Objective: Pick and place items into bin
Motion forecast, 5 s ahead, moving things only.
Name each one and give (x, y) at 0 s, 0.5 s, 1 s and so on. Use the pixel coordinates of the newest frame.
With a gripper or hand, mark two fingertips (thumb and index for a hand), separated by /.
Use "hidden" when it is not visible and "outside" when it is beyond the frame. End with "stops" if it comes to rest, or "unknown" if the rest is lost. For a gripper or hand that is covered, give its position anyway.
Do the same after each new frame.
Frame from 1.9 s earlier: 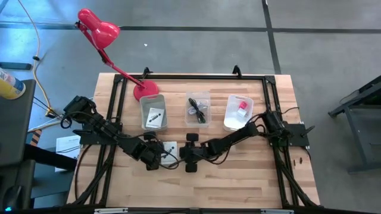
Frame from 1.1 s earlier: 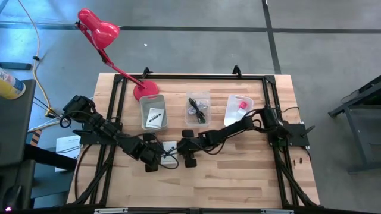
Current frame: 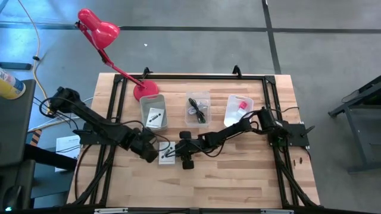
robot's left gripper: (151, 145)/(153, 147) (154, 150)/(156, 152) (154, 149)/(156, 151) (154, 149)/(156, 151) stops

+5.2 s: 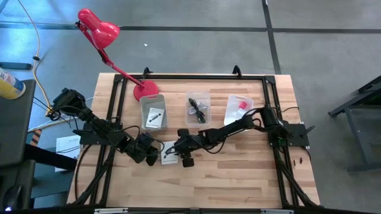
robot's left gripper: (157, 150)/(159, 153) (157, 150)/(159, 153) (157, 150)/(159, 153) (158, 151)/(160, 153) (158, 151)/(160, 153) (158, 152)/(160, 154) (157, 154)/(160, 157) (159, 151)/(165, 156) (160, 150)/(167, 156) stops

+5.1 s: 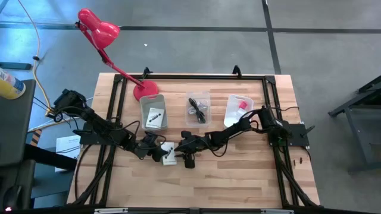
white adapter box: (168, 153) (168, 154) (169, 154) (173, 155) (170, 143) (155, 121) (152, 116) stops
robot's left gripper: (165, 150)/(168, 153) (165, 151)/(166, 152) (167, 152)/(167, 153) (170, 153)/(171, 153) (170, 145)/(170, 145) (153, 120)/(154, 121) (146, 109)/(147, 110) (150, 110)/(150, 110) (151, 111)/(152, 111) (149, 110)/(151, 111) (148, 110)/(154, 112)
robot's right gripper: (176, 156)/(175, 151) (175, 156)/(175, 151) (176, 153)/(176, 147) (183, 151)/(182, 145) (192, 148)/(192, 143) (194, 148)/(195, 142) (194, 148)/(195, 143) (197, 150)/(197, 144) (203, 151)/(203, 145) (206, 150)/(207, 145) (206, 149)/(207, 144)

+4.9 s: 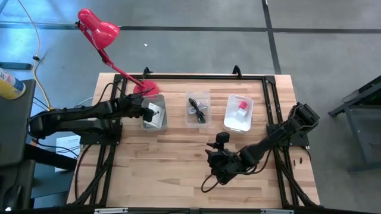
robot's left gripper: (148, 110)/(153, 112) (150, 107)/(156, 111) (154, 107)/(159, 111) (166, 113)/(163, 122) (163, 135)/(158, 145) (152, 138)/(149, 147) (145, 137)/(143, 146) (148, 139)/(145, 147) (134, 143)/(133, 150) (137, 125)/(137, 135) (146, 117)/(144, 128)
robot's right gripper: (206, 149)/(207, 144) (206, 149)/(207, 144) (206, 148)/(207, 143) (216, 143)/(217, 138) (235, 126)/(236, 120) (242, 130)/(243, 124) (252, 130)/(251, 125) (249, 133)/(247, 127) (246, 133)/(244, 128) (246, 129)/(244, 124) (245, 129)/(243, 124)

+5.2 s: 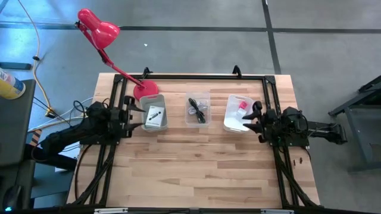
robot's left gripper: (146, 113)/(145, 124) (148, 118)/(147, 128) (150, 118)/(150, 128) (149, 108)/(151, 118) (150, 114)/(150, 124) (152, 115)/(152, 125) (150, 116)/(149, 126) (150, 117)/(150, 127) (150, 120)/(150, 130) (150, 124)/(149, 134) (150, 124)/(149, 134)

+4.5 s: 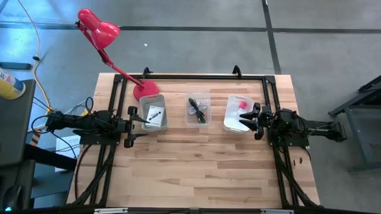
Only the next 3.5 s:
human hand: outside outside outside outside (0, 203)/(10, 192) (0, 205)/(6, 194) (0, 208)/(2, 197) (0, 208)/(1, 198)

